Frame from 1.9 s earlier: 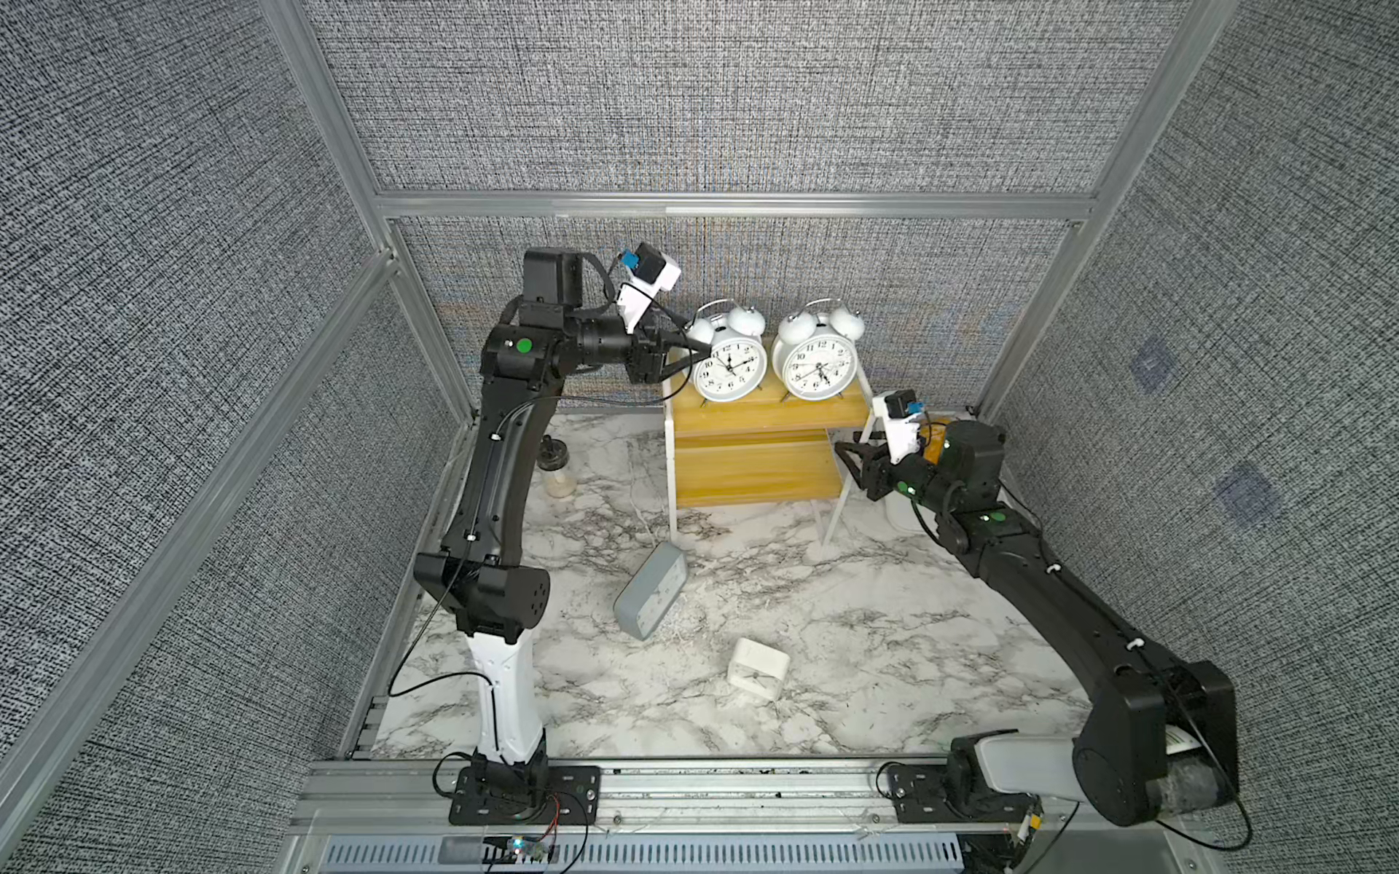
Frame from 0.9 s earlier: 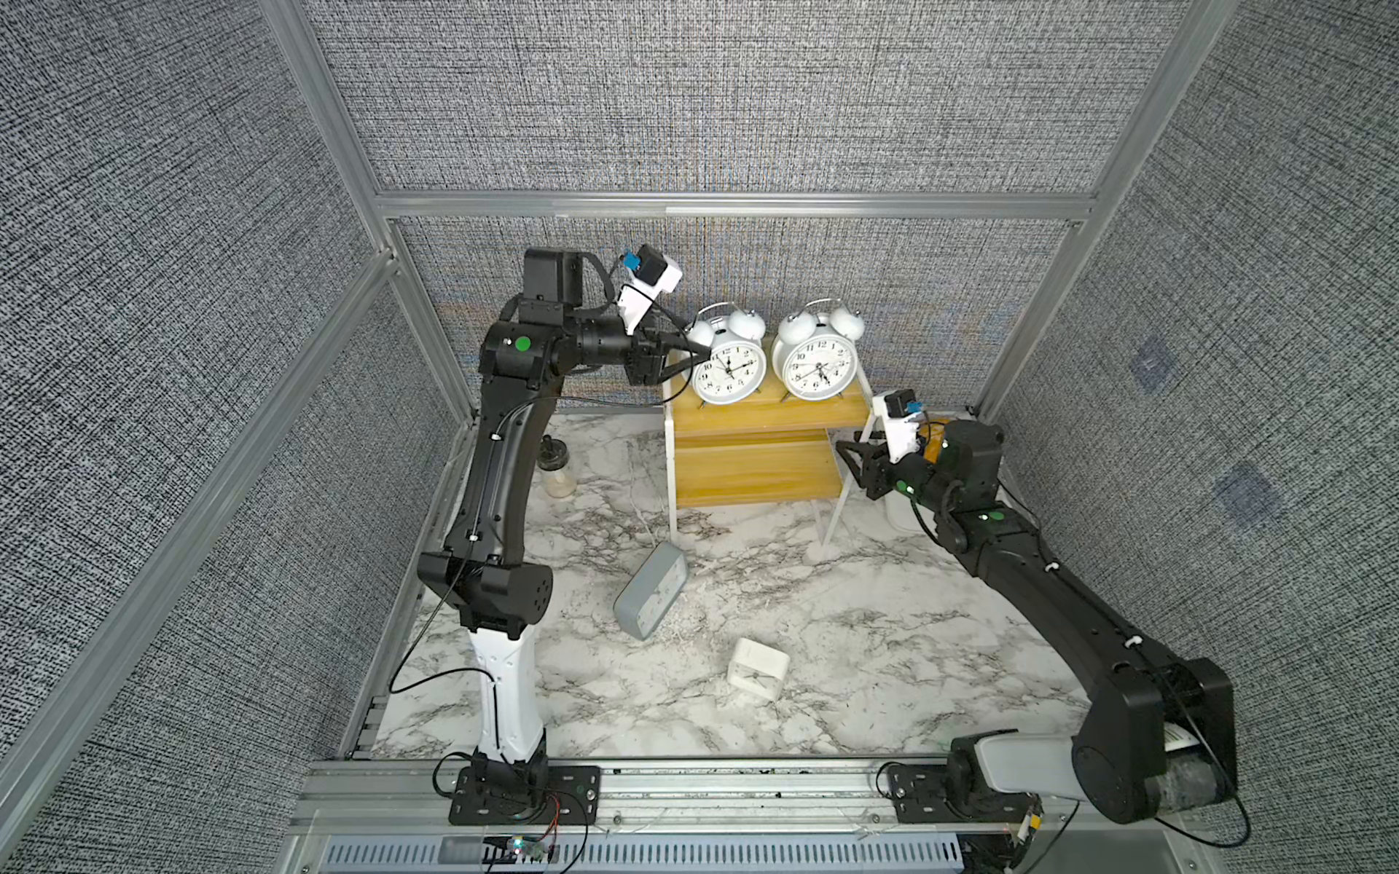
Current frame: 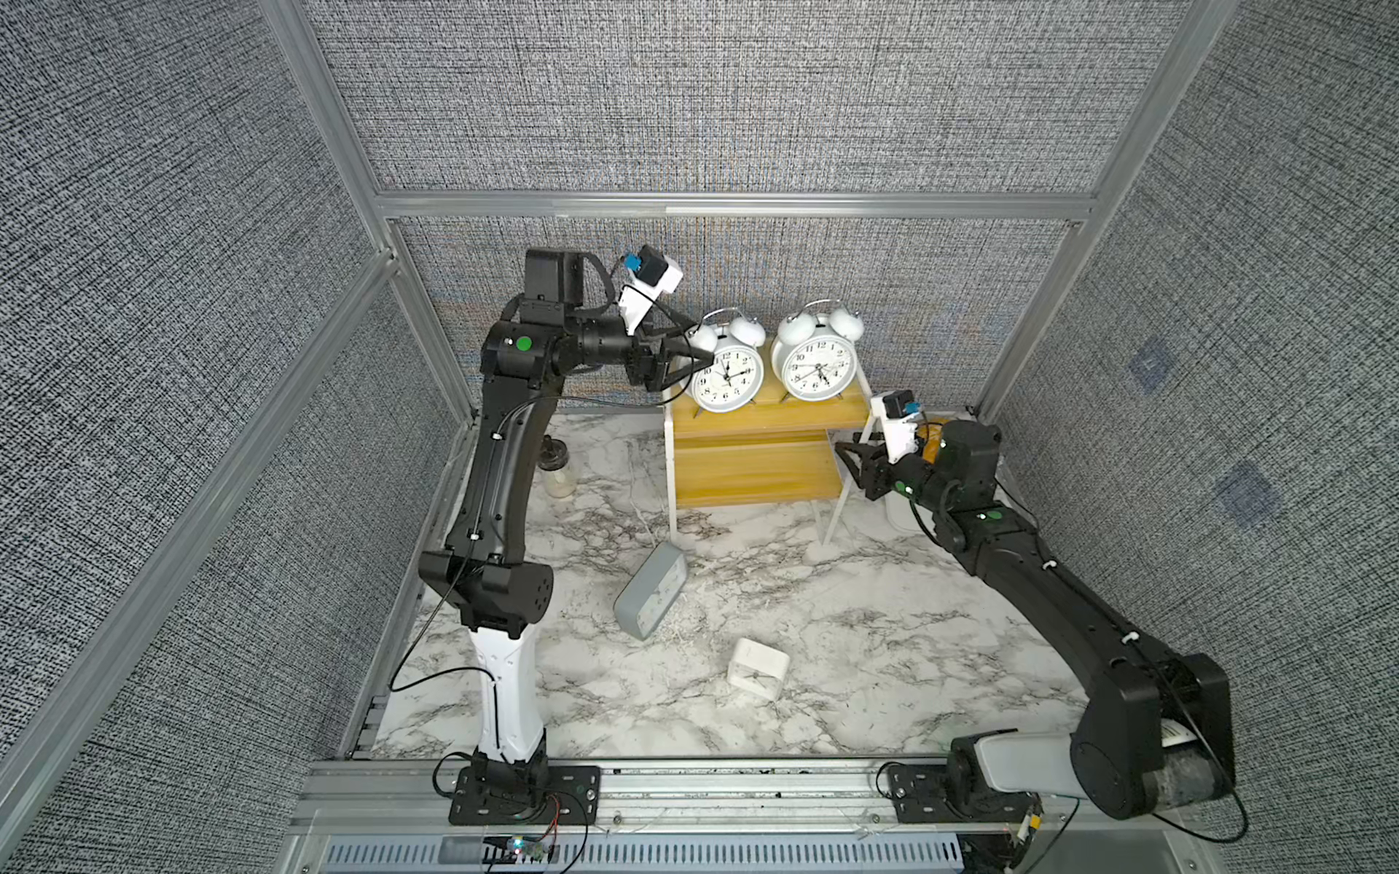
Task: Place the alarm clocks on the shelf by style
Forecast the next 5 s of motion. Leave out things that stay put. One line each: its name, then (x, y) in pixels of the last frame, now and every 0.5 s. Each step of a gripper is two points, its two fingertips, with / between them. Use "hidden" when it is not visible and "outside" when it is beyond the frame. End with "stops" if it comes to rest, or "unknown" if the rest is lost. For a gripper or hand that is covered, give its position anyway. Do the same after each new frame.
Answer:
robot's left gripper: (694, 325)/(711, 359) (682, 340)/(706, 380) (679, 345)/(707, 387) (672, 342)/(703, 386) (663, 354)/(695, 405) (608, 406)/(659, 451) (568, 496)/(627, 509) (562, 522)/(620, 527) stops
robot's right gripper: (836, 446)/(853, 437) (835, 447)/(852, 439) (835, 448)/(852, 440) (835, 448)/(852, 440) (832, 454)/(867, 438) (851, 486)/(892, 469) (814, 571)/(846, 549) (764, 659)/(789, 623) (758, 673)/(784, 635) (751, 673)/(776, 637) (749, 673)/(772, 639)

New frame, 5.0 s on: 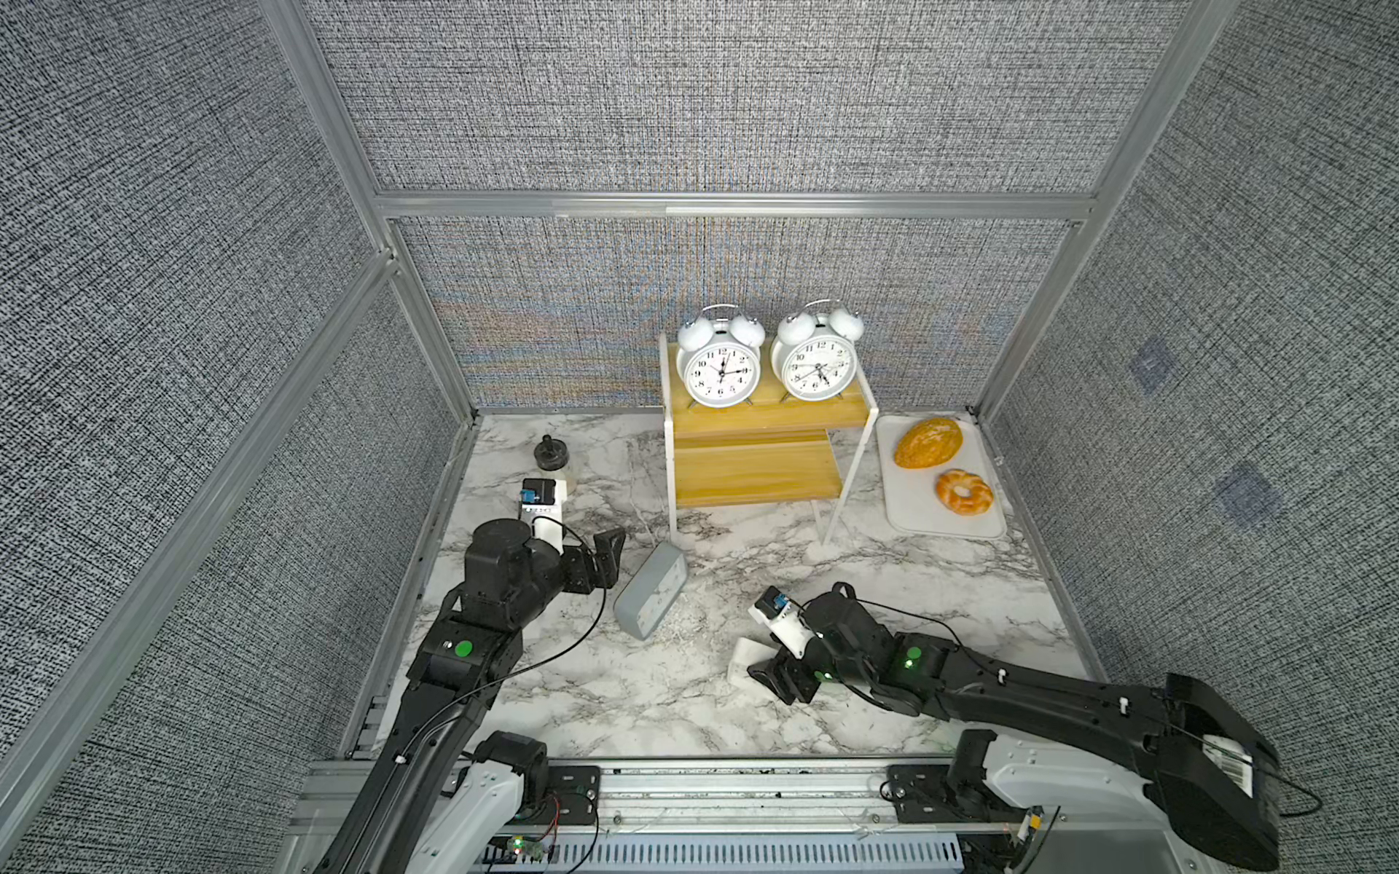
small white square alarm clock: (759, 669) (759, 663) (763, 637) (767, 627) (769, 632) (766, 632) (764, 628) (761, 624) (761, 621) (759, 581) (774, 538)
robot's left gripper: (566, 529)/(623, 533) (575, 530)/(630, 536) (636, 540)/(679, 568) (714, 563)/(733, 620) (739, 578)/(736, 637) (746, 587)/(740, 634) (748, 582)/(747, 625) (751, 593)/(749, 622) (750, 594)/(748, 616) (738, 560)/(745, 583) (745, 527)/(762, 544)
robot's right gripper: (749, 673)/(772, 640) (755, 665)/(769, 645) (766, 637)/(781, 617) (769, 629)/(780, 606) (772, 634)/(781, 610) (769, 634)/(777, 610) (766, 634)/(774, 609) (765, 627)/(774, 603) (765, 622)/(775, 599) (781, 601)/(812, 565) (760, 599)/(797, 564)

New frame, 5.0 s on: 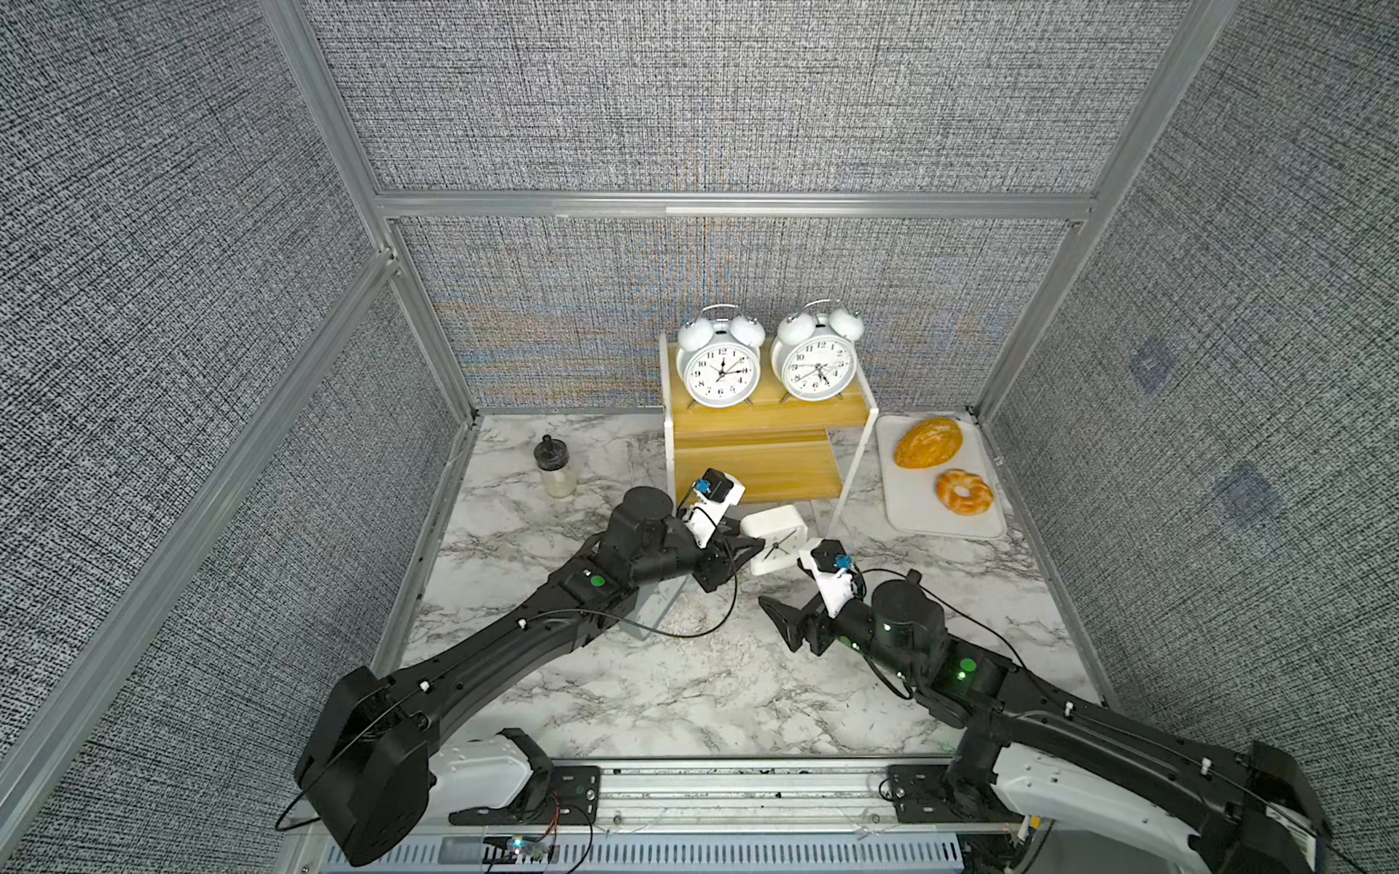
small white square alarm clock: (774, 538) (775, 535) (776, 533) (778, 538) (785, 544) (787, 544) (789, 544) (801, 514) (798, 476) (798, 465) (798, 459)
robot's left gripper: (745, 527)/(762, 545) (744, 529)/(764, 543) (747, 527)/(767, 541) (748, 531)/(768, 546) (755, 534)/(774, 551) (755, 535)/(774, 553) (741, 526)/(776, 559) (676, 523)/(725, 554) (654, 526)/(706, 555) stops
robot's right gripper: (760, 599)/(797, 564) (758, 570)/(810, 544) (750, 562)/(804, 536) (751, 561)/(805, 534) (752, 562)/(807, 535) (755, 562)/(804, 536) (758, 562)/(807, 538) (774, 525)/(825, 510) (769, 485)/(819, 473) (770, 472)/(819, 463) (773, 465)/(821, 458)

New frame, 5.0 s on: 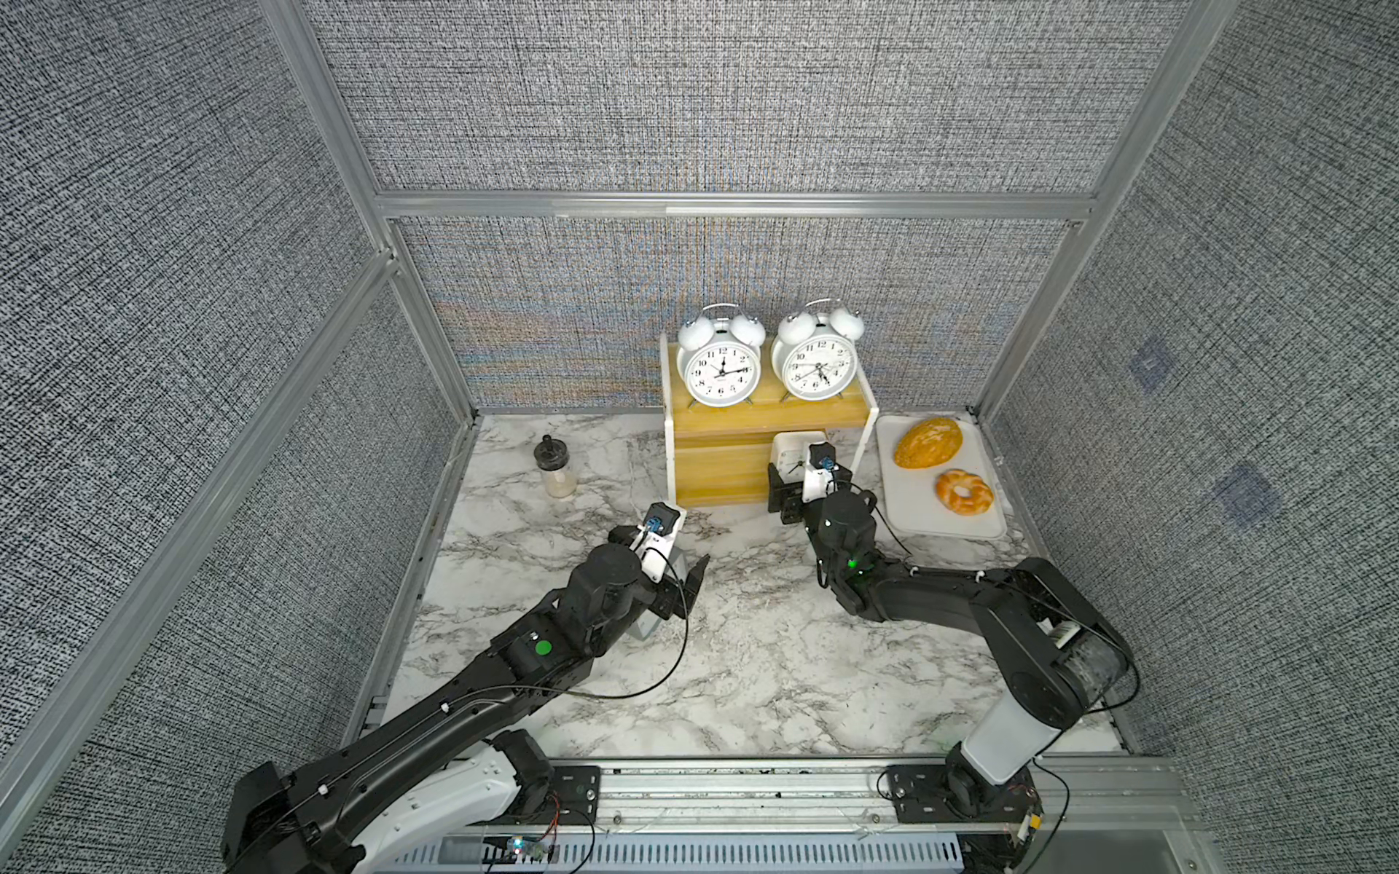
robot's left gripper: (655, 529)/(706, 558) (654, 530)/(705, 560) (653, 531)/(704, 561) (652, 532)/(704, 562) (653, 532)/(704, 562) (650, 532)/(702, 562) (630, 535)/(685, 559) (578, 570)/(640, 572) (582, 604)/(640, 604) (591, 611)/(649, 617) (611, 604)/(649, 612)
robot's right gripper: (773, 465)/(821, 458) (772, 463)/(819, 456) (767, 461)/(815, 455) (766, 463)/(817, 456) (765, 463)/(819, 456) (770, 483)/(825, 475) (780, 499)/(837, 490) (789, 530)/(846, 515) (796, 565)/(849, 548) stops

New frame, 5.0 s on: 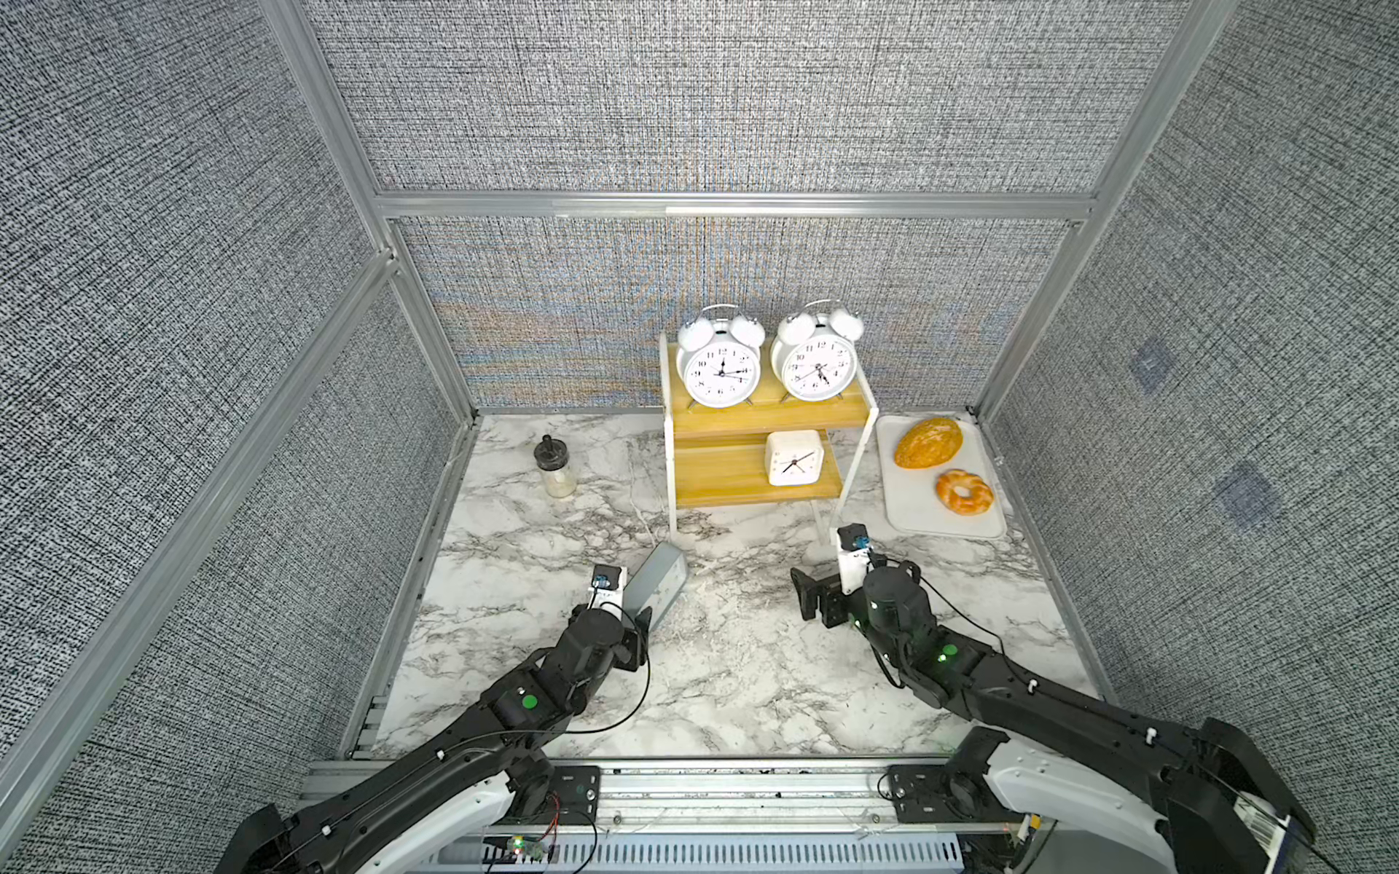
gray rectangular alarm clock: (649, 590) (649, 590) (684, 600) (718, 609) (733, 609) (741, 613) (745, 614) stops
robot's left gripper: (611, 604)/(649, 612) (613, 605)/(647, 613) (637, 602)/(660, 612) (677, 609)/(696, 628) (695, 597)/(708, 623) (703, 591)/(711, 619) (709, 590)/(716, 619) (707, 586)/(716, 614) (708, 586)/(716, 614) (689, 569)/(710, 623) (702, 570)/(717, 623)
robot's right gripper: (793, 572)/(844, 554) (793, 572)/(844, 555) (789, 573)/(840, 555) (763, 609)/(795, 566) (760, 609)/(779, 553) (759, 620)/(761, 561) (758, 623)/(758, 571) (755, 617)/(755, 581) stops

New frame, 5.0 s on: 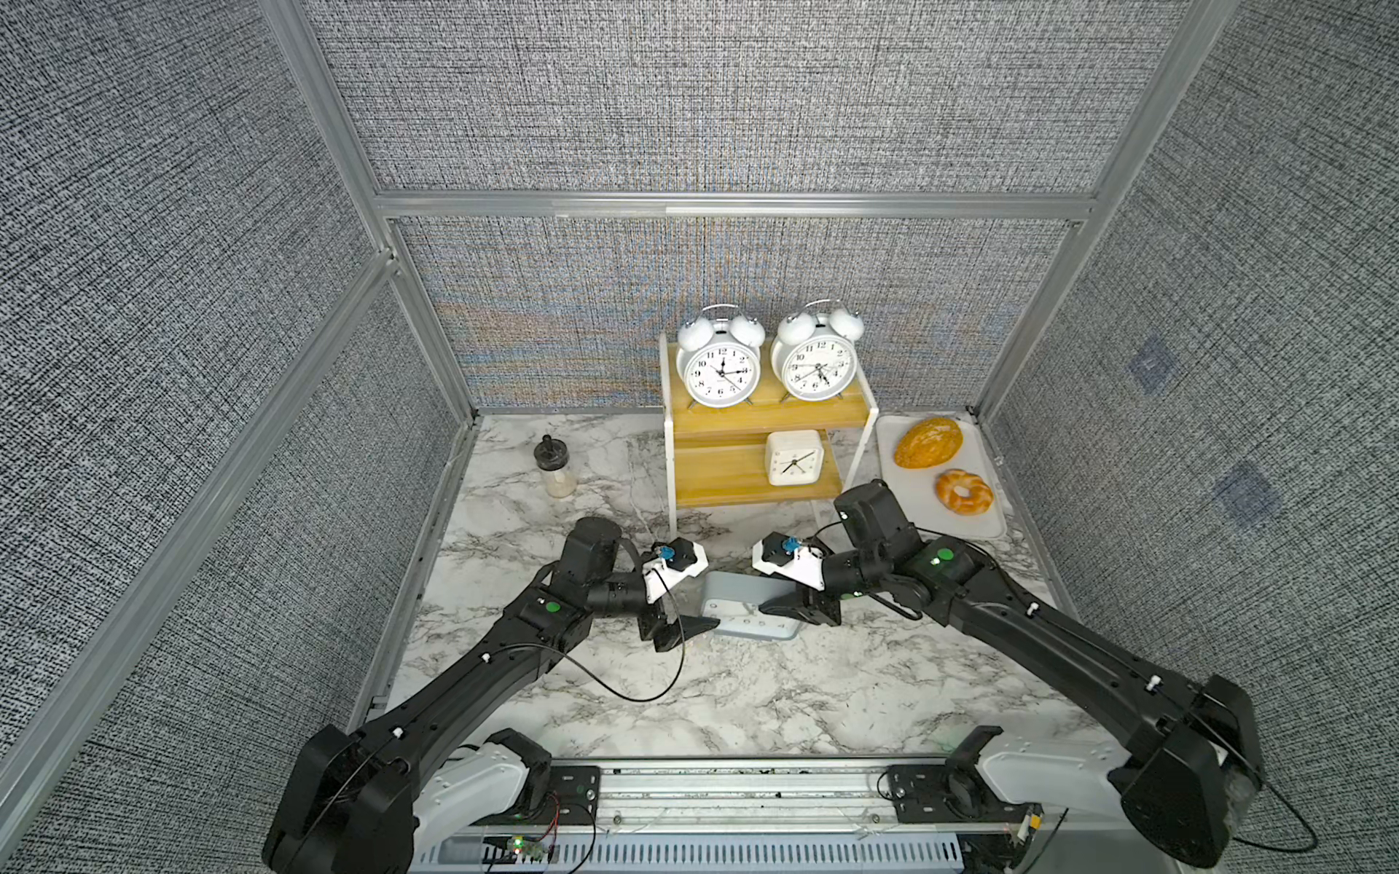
gray rectangular alarm clock: (750, 605) (750, 607) (748, 610) (743, 603) (737, 575) (704, 572) (666, 561) (630, 538) (615, 503) (612, 482) (619, 468)
robot's left gripper: (702, 570)/(717, 623) (712, 587)/(717, 614) (710, 589)/(715, 617) (707, 584)/(712, 613) (691, 564)/(702, 591) (659, 567)/(676, 590) (623, 574)/(646, 592) (591, 561)/(618, 572) (577, 520)/(605, 529) (578, 498)/(604, 508) (588, 469)/(609, 482)
robot's right gripper: (761, 609)/(761, 580) (761, 609)/(761, 579) (761, 612)/(760, 582) (759, 608)/(761, 570) (778, 572)/(797, 522) (829, 496)/(872, 471) (847, 456)/(885, 442) (850, 445)/(874, 437) (842, 449)/(863, 441) stops

